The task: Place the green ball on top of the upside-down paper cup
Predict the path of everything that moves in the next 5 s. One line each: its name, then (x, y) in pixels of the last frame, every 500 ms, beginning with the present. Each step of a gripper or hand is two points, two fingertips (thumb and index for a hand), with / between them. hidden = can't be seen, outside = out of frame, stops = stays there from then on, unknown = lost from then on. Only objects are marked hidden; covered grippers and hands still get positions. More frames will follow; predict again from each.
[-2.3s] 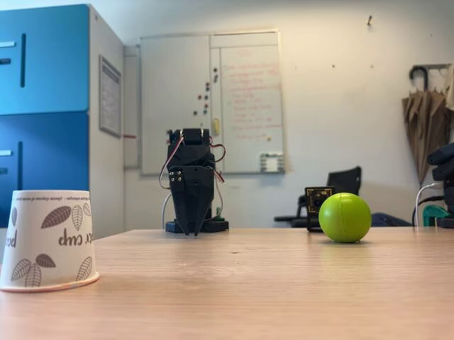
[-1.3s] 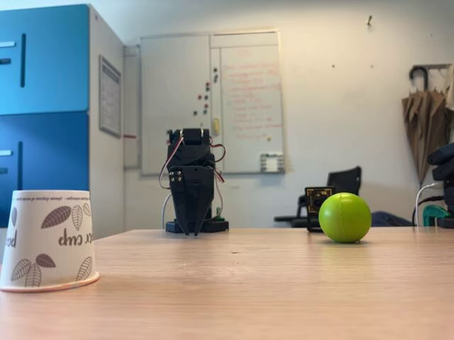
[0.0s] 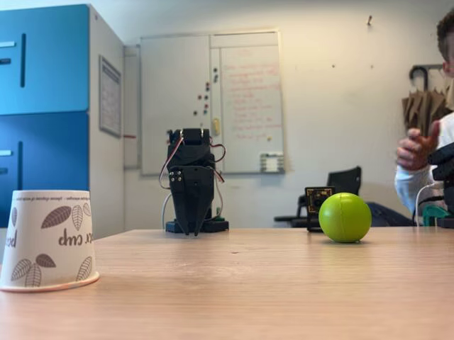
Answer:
green ball: (345, 217) (345, 217) (345, 217) (345, 217) (345, 217) (345, 217) (345, 217) (345, 217) (345, 217) (319, 167) (276, 84)
human hand: (436, 122)/(409, 132) (441, 112)/(418, 123) (446, 103)/(426, 113) outside outside outside outside outside outside outside outside
gripper: (193, 234)/(193, 234) (193, 234)/(193, 234) (194, 229)/(194, 229) (218, 170)/(211, 170) (285, 171)/(262, 167) (332, 186)/(320, 183) (354, 211)/(344, 212) (359, 226)/(349, 229) (361, 225)/(351, 227) (367, 169)/(351, 166) (341, 43)/(308, 31)

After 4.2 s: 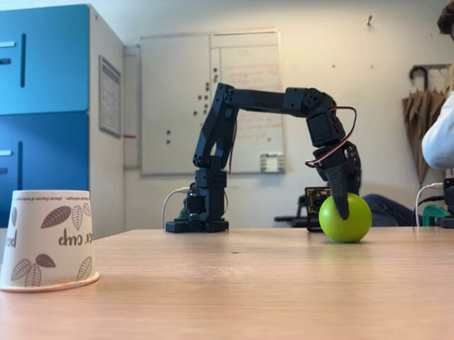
green ball: (345, 217) (302, 134) (259, 50) (201, 24) (121, 82) (57, 132) (53, 145) (52, 152) stops
gripper: (361, 215)/(350, 216) (365, 129)/(344, 123) outside outside (116, 47)/(53, 43) (90, 133)/(27, 130) (85, 156)/(14, 153) (105, 149)/(12, 144) (94, 134)/outside (99, 68)/outside outside

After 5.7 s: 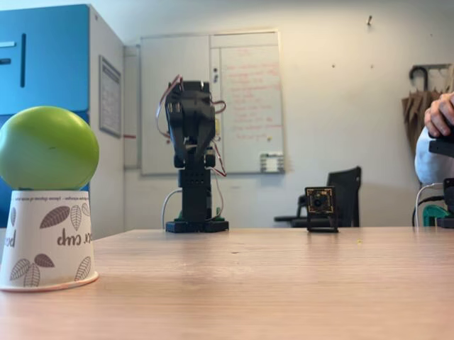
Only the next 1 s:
human hand: (451, 97)/(453, 123) (452, 118)/(453, 144) outside
gripper: (193, 156)/(193, 156) (198, 228)/(198, 228) (198, 234)/(198, 234)

